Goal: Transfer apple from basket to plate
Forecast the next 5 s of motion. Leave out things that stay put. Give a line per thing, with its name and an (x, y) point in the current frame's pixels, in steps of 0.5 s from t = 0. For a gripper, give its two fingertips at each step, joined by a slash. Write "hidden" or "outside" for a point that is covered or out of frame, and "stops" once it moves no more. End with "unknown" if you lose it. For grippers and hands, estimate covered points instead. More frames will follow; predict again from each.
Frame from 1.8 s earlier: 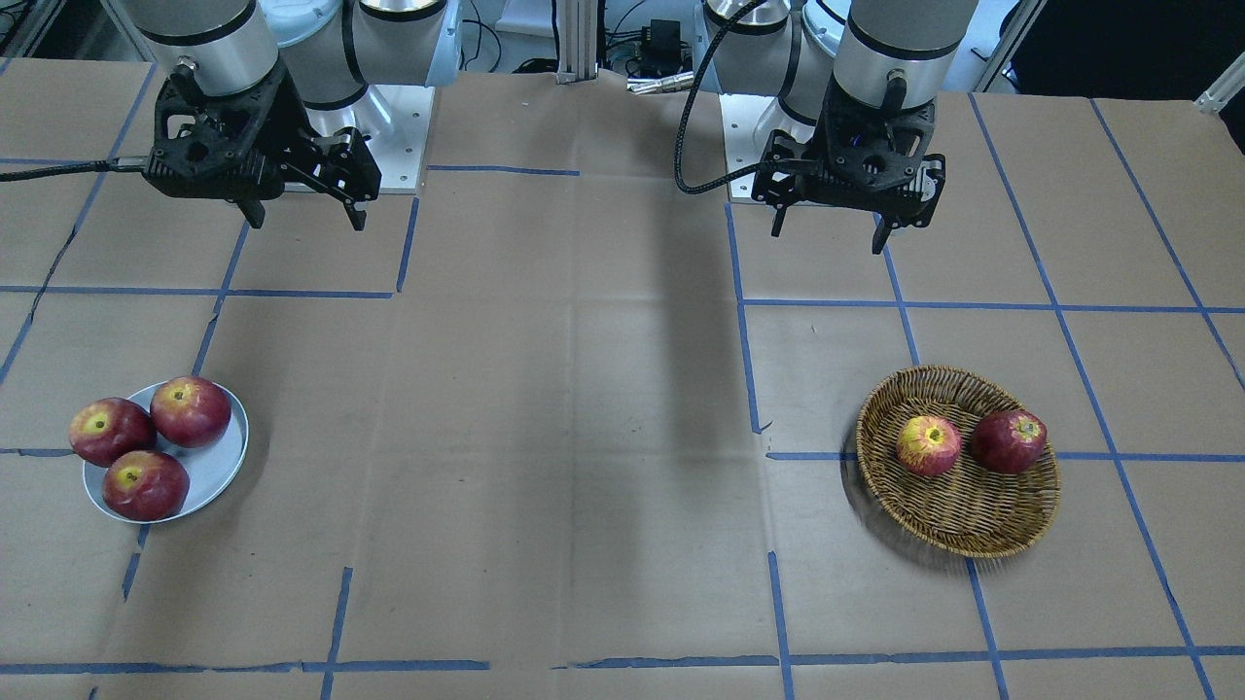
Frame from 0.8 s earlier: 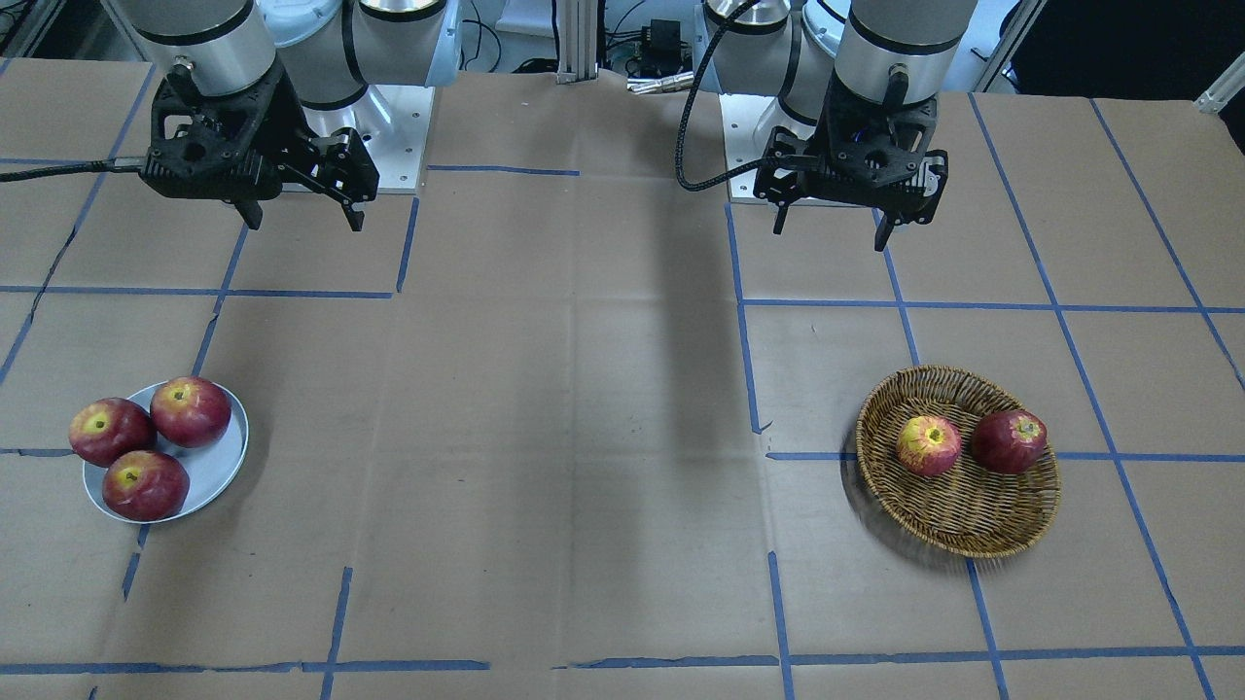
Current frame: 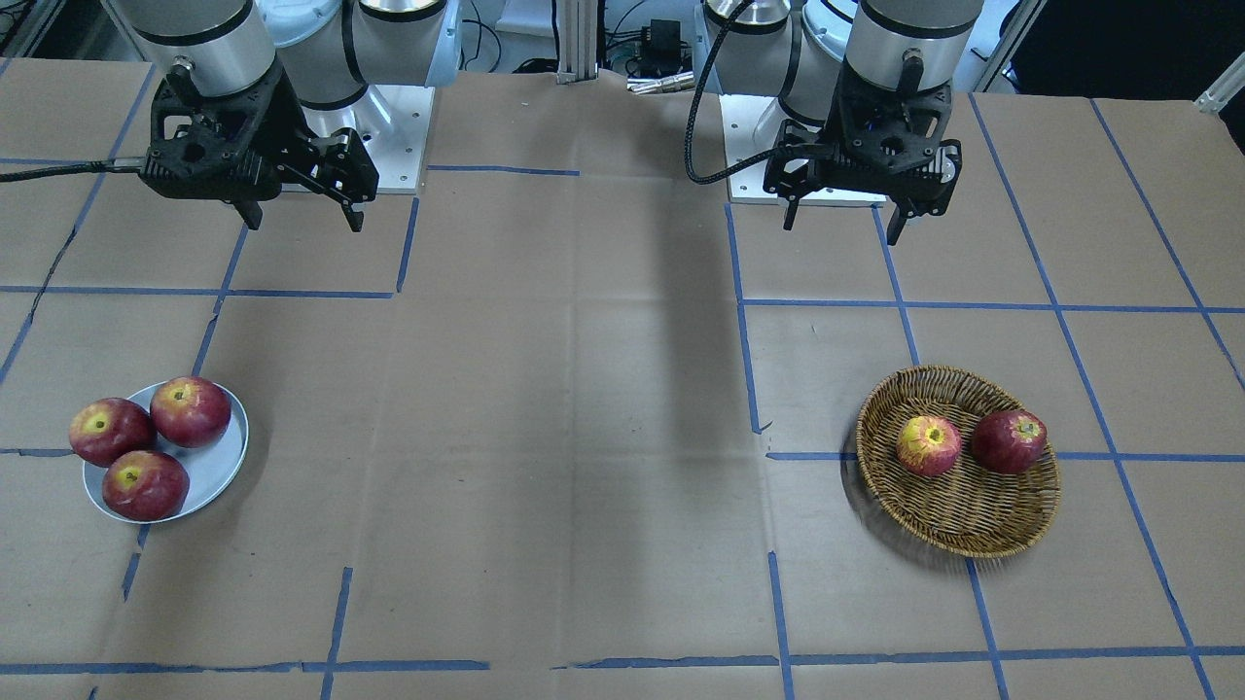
red-yellow apple: (928, 445) (928, 445) (928, 445) (928, 445) (928, 445) (923, 444) (917, 442) (913, 444) (820, 447) (690, 449) (580, 451)
robot's left gripper: (883, 240)/(790, 226) (880, 250)/(791, 237) (918, 360)/(837, 332) (950, 452)/(878, 415) (964, 466)/(899, 428) (952, 462)/(889, 426) (941, 455)/(881, 421) (935, 455)/(893, 431) (855, 455)/(808, 437) (679, 453)/(632, 441) (604, 458)/(559, 446)

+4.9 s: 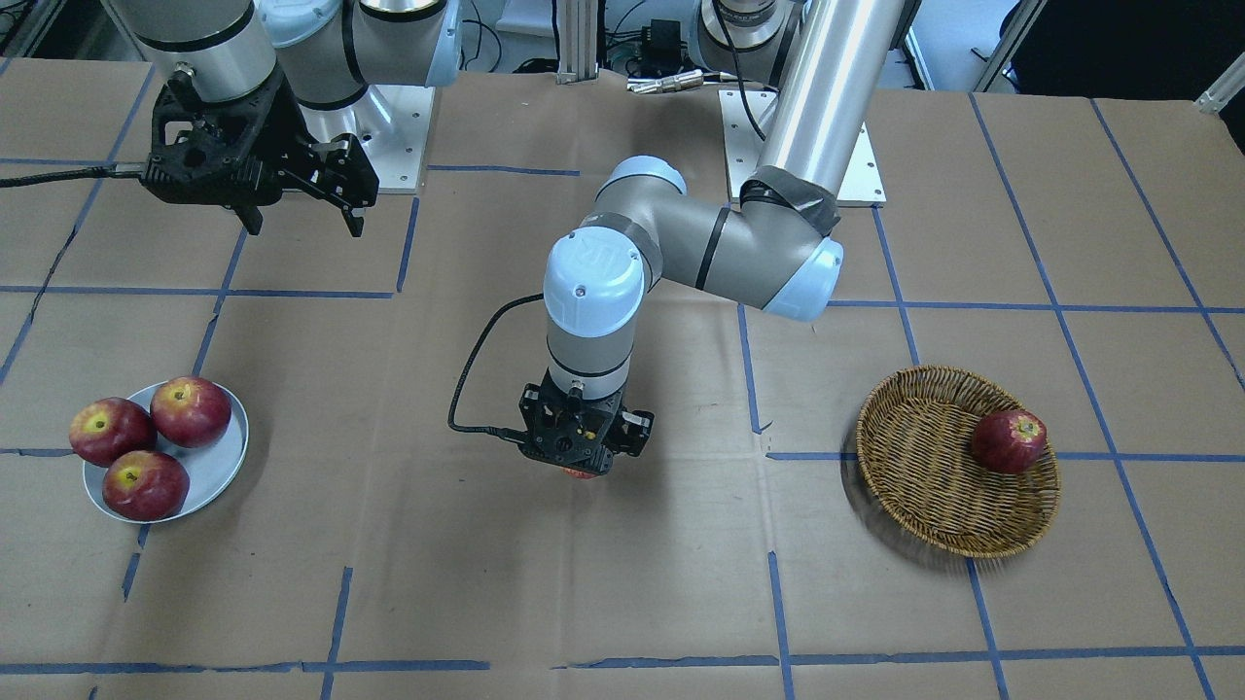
red-yellow apple: (582, 451) (575, 453) (570, 454) (566, 455) (566, 455) (566, 455) (566, 455) (566, 455) (566, 455) (540, 451) (494, 444)
robot's left gripper: (609, 458)/(563, 446) (599, 461)/(556, 450) (597, 463)/(549, 450) (606, 453)/(535, 434) (703, 340)/(615, 324) (859, 213)/(769, 214) (889, 205)/(801, 211) (883, 205)/(793, 204) stops
robot's right gripper: (356, 231)/(264, 229) (352, 233)/(258, 231) (346, 237)/(251, 235) (347, 237)/(253, 234) (356, 272)/(262, 270) (438, 352)/(346, 350) (541, 412)/(455, 407) (602, 446)/(524, 443) (596, 456)/(523, 457) (596, 459)/(527, 461) (584, 468)/(540, 470)

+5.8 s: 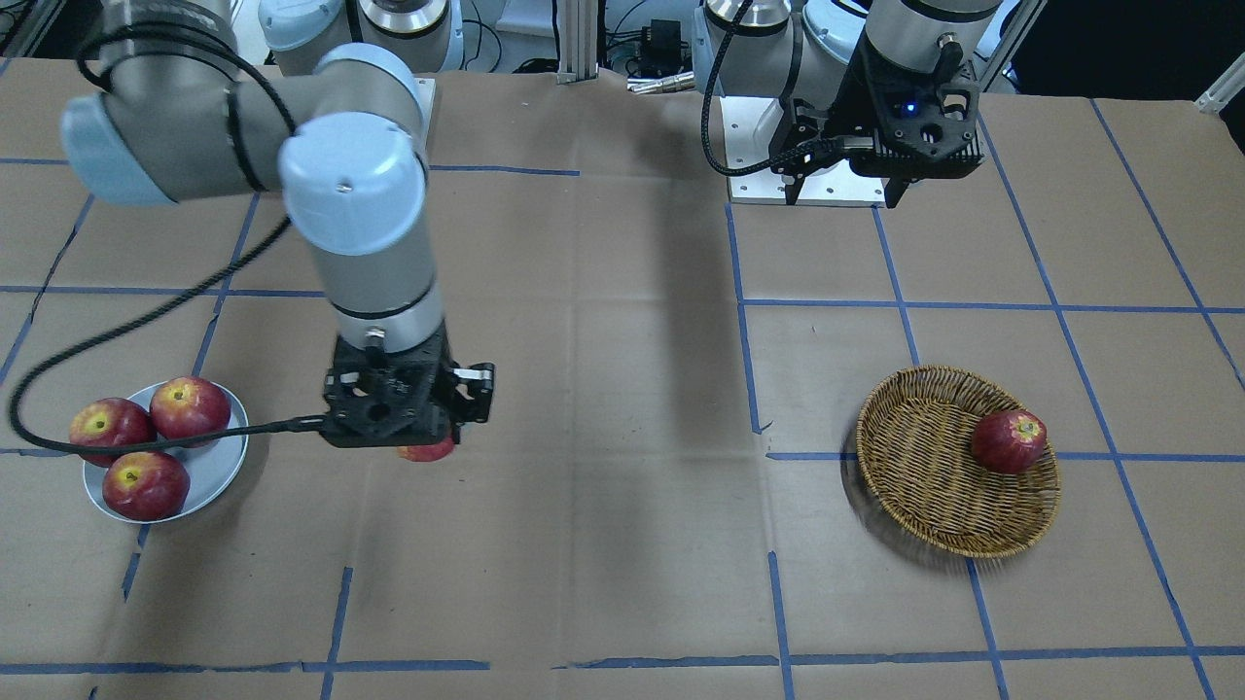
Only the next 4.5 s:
red-yellow apple: (426, 434) (255, 417) (90, 401) (100, 411) (109, 421) (105, 429) (121, 424) stops
robot's right gripper: (455, 434)/(400, 436) (230, 402)/(171, 409) (136, 402)/(81, 412) (149, 410)/(98, 419) (150, 421)/(96, 430) (139, 420)/(48, 434) (139, 389)/(39, 404) (251, 300)/(153, 301) (349, 243)/(254, 238) (355, 237)/(259, 235)

